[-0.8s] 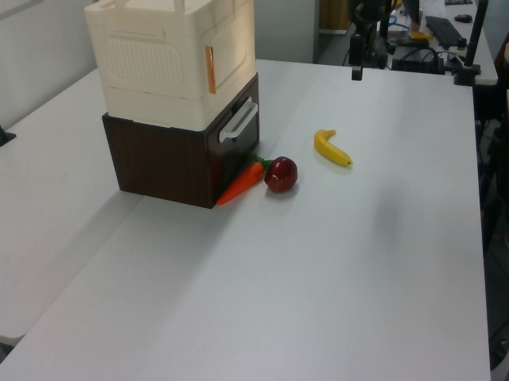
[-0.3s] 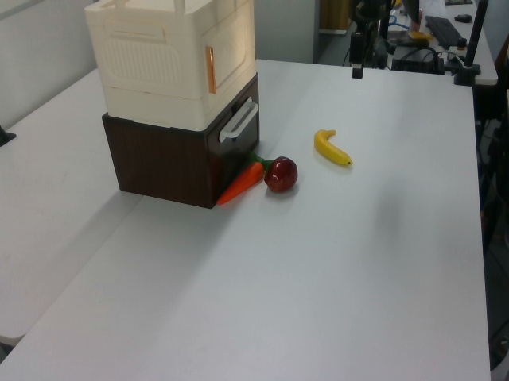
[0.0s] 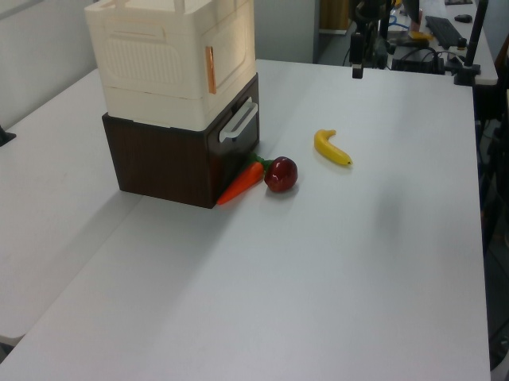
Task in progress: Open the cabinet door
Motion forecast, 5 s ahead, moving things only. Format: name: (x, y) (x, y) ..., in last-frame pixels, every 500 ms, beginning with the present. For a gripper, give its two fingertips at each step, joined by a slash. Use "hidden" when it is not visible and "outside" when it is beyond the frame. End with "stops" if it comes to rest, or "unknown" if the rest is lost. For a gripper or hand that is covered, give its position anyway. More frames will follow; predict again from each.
cream cabinet door with copper handle: (227, 52) (227, 52) (227, 52) (227, 52) (227, 52) (227, 52) (227, 52) (227, 52) (232, 52) (241, 52) (252, 52)
gripper: (367, 63)/(358, 80) (360, 55)/(351, 71) (322, 32)/(313, 48) (270, 35)/(260, 50) (237, 49)/(224, 65) (222, 61)/(210, 74) (214, 67)/(209, 73) (214, 66)/(211, 69) (224, 67)/(221, 70) (247, 70)/(241, 76) (280, 68)/(269, 82)

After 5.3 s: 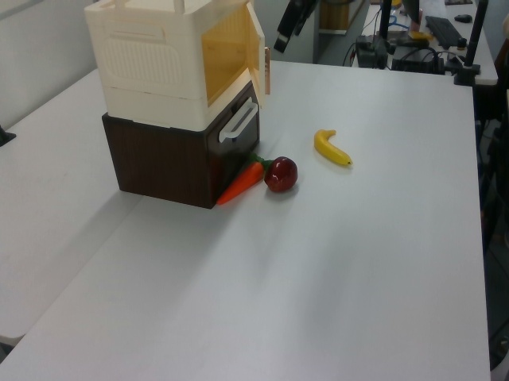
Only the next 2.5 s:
cream cabinet door with copper handle: (255, 52) (261, 51) (267, 50) (286, 45) (299, 39) (302, 35)
gripper: (294, 36)/(280, 52) (262, 17)/(246, 31) (261, 35)/(246, 51) (291, 48)/(280, 69) (315, 67)/(307, 87) (345, 77)/(336, 94)

